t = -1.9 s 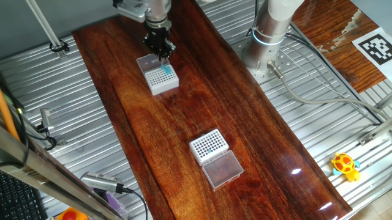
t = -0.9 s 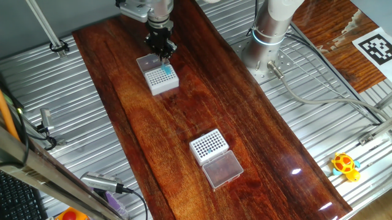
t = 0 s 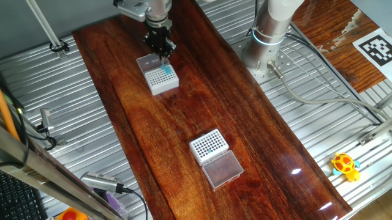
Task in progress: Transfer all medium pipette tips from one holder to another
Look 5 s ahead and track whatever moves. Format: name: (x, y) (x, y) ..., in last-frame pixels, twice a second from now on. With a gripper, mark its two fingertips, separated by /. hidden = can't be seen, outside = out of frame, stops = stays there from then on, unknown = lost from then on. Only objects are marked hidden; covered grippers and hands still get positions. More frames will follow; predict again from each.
gripper: (162, 59)/(161, 59) (162, 61)/(161, 61) (163, 63)/(161, 62) (163, 66)/(161, 65) (164, 67)/(160, 65) (174, 80)/(170, 78) (184, 92)/(181, 89) (182, 91)/(182, 91) (183, 93)/(183, 93) (192, 116)/(192, 116) (204, 139)/(204, 139)

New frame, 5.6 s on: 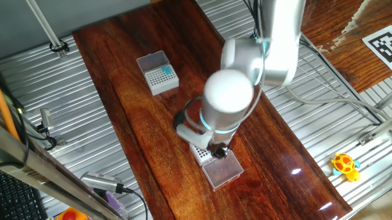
blue pipette tip: hidden hidden (209, 151) (209, 151) (209, 150) (206, 147) (202, 140) (197, 132) (197, 131) (190, 121) (178, 106)
gripper: (212, 152)/(207, 149) (215, 153)/(205, 149) (214, 153)/(205, 149) (213, 152)/(208, 149) (211, 151)/(209, 150) (210, 146)/(208, 145) (203, 137)/(201, 136) (196, 125)/(195, 124) (196, 125)/(194, 125) (195, 124)/(194, 123) (179, 103)/(177, 103)

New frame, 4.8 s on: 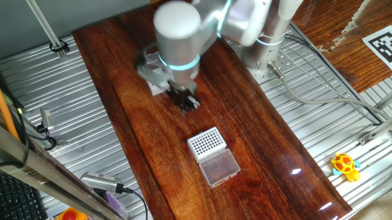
blue pipette tip: (185, 114) (171, 100) (164, 89) (162, 79) (160, 70) (159, 68) (160, 67) (161, 68) stops
gripper: (186, 112)/(184, 111) (169, 90)/(167, 89) (163, 83)/(161, 83) (159, 74)/(158, 73) (159, 65)/(158, 65) (161, 66)/(159, 66) (160, 65)/(159, 64) (163, 64)/(161, 64) (164, 65)/(163, 64) stops

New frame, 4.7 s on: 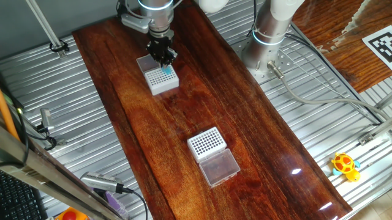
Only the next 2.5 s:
gripper: (164, 67)/(163, 66) (164, 67)/(159, 66) (163, 78)/(159, 76) (160, 91)/(158, 89) (160, 89)/(160, 89) (150, 99)/(150, 99)

